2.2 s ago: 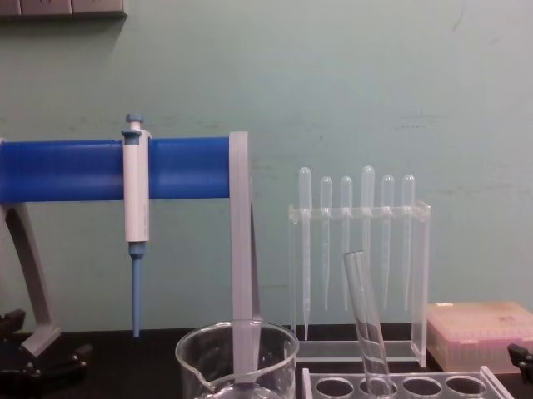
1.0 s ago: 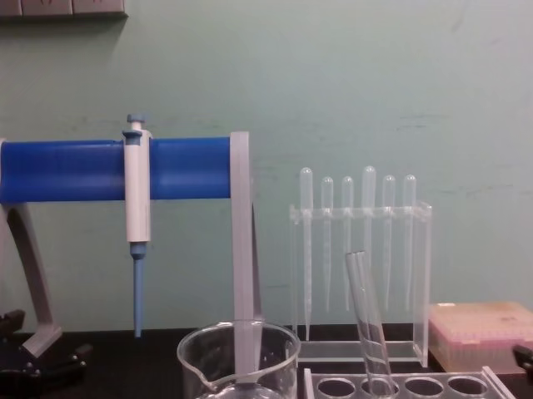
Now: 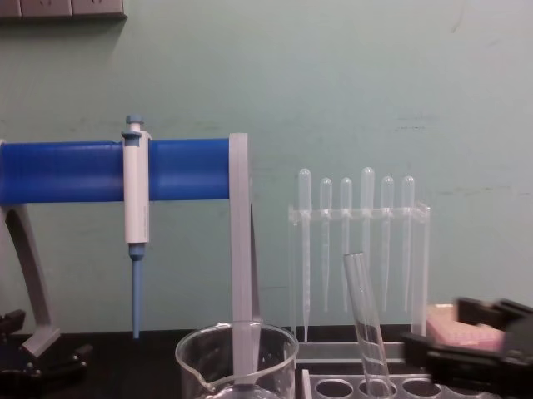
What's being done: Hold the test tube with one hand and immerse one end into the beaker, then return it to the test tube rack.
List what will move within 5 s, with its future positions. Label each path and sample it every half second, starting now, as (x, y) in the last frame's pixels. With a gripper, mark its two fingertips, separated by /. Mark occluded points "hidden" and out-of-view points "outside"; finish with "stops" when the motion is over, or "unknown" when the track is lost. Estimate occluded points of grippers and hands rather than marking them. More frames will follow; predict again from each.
glass test tube: (372, 361) (372, 361) (371, 361) (372, 355) (383, 317) (388, 266) (389, 246) stops
robot's right gripper: (410, 351)/(460, 311) (341, 345)/(394, 305) (338, 325)/(372, 304) (353, 322)/(366, 314) (367, 275)/(380, 269) (377, 212)/(391, 207) (377, 198)/(390, 194) stops

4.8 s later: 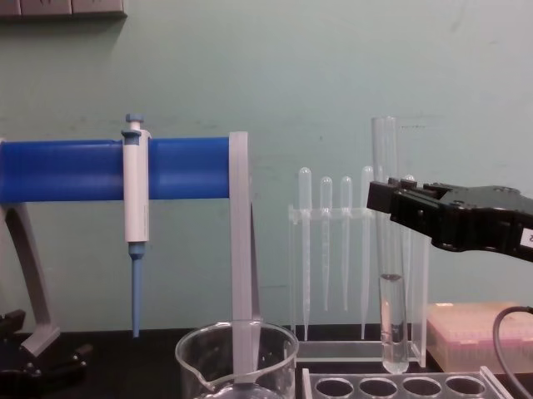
glass test tube: (390, 245) (390, 245) (389, 237) (320, 250) (250, 264) (227, 296) (233, 324) (235, 328) stops
robot's right gripper: (378, 198)/(391, 194) (378, 198)/(391, 194) (376, 190)/(390, 186) (269, 155)/(285, 151) (205, 193)/(221, 188) (213, 258)/(229, 251) (219, 286)/(234, 279) stops

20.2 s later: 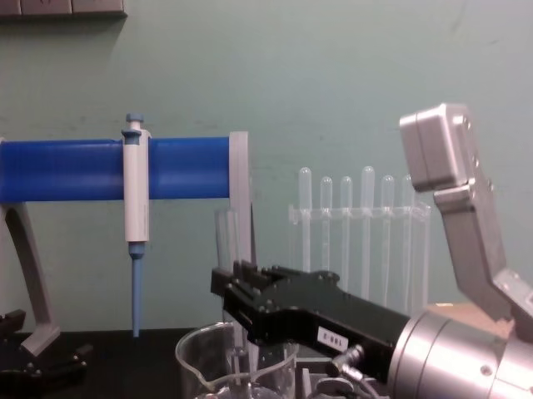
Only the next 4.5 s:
glass test tube: (235, 323) (246, 200) (325, 183) (388, 248) (394, 286) (392, 313) (387, 341) (382, 358) (375, 362) (374, 362)
robot's right gripper: (220, 283)/(236, 276) (233, 155)/(249, 150) (326, 130)/(343, 125) (380, 209)/(396, 203) (383, 241)/(398, 236) (380, 273)/(395, 267) (373, 303)/(388, 296) (372, 321)/(389, 313) (383, 356)/(431, 335) (526, 370)/outside

